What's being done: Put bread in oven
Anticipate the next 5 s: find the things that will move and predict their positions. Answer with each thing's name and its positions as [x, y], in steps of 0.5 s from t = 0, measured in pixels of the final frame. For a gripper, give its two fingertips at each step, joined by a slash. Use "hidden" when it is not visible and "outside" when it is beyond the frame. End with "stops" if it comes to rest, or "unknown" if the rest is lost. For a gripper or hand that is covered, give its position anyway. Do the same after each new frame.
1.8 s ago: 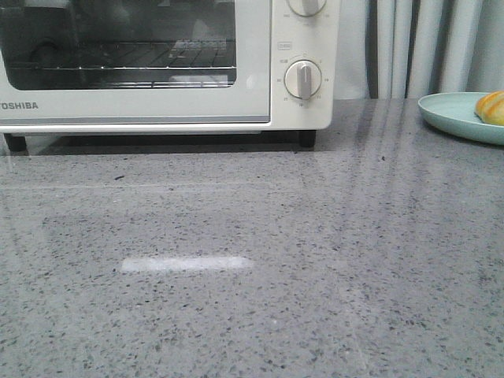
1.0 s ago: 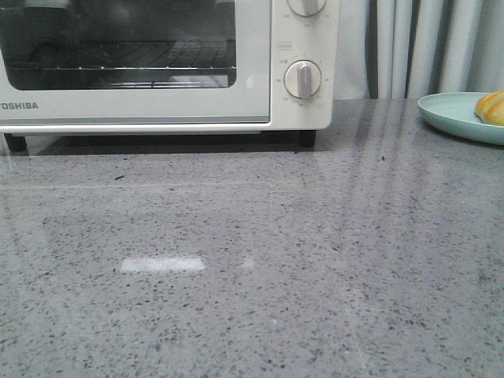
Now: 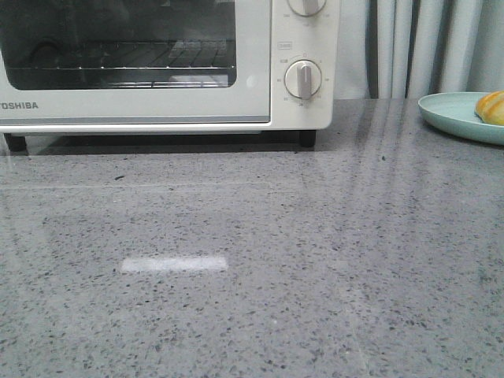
toaster oven door with glass window: [132, 60] [132, 60] [132, 60] [132, 60] [132, 60] [132, 60] [132, 60] [132, 80] [132, 128] [132, 165] [132, 165]

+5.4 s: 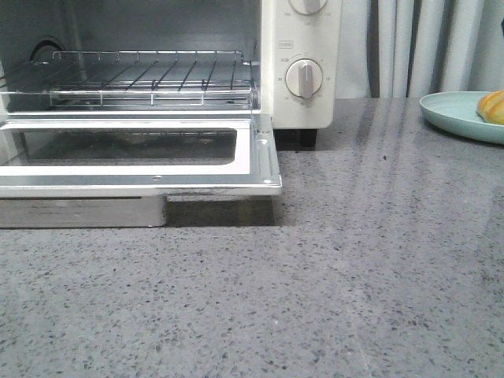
golden croissant bread: [495, 108] hidden hidden hidden hidden [124, 48] [126, 52] [129, 56] stops
black robot gripper: outside outside outside outside outside [166, 69]/[180, 55] [162, 75]/[184, 58] [155, 82]/[194, 58] [135, 59]/[189, 23] outside outside

